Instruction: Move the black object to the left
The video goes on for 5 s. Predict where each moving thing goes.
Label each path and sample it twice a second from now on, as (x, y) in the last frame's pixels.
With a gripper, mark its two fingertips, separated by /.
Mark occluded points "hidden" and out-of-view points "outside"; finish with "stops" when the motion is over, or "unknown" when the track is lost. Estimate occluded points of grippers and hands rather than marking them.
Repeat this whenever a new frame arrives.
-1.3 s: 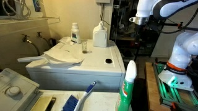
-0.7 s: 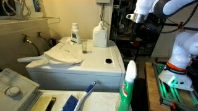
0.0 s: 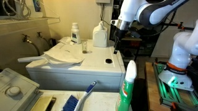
round black lid: (109, 61) (109, 61) (109, 61) (108, 60) (107, 60) (108, 46) (104, 56) (96, 71) (91, 89) (89, 102) (91, 110)
gripper: (115, 48)/(115, 53) (111, 54)/(110, 60) (110, 58)/(110, 63) (109, 59)/(108, 64) (108, 58)/(107, 62) (106, 42)/(109, 46) (101, 54)/(108, 61) (92, 63)/(99, 70) (86, 84)/(92, 92) (85, 94)/(90, 103) (83, 94)/(92, 109)

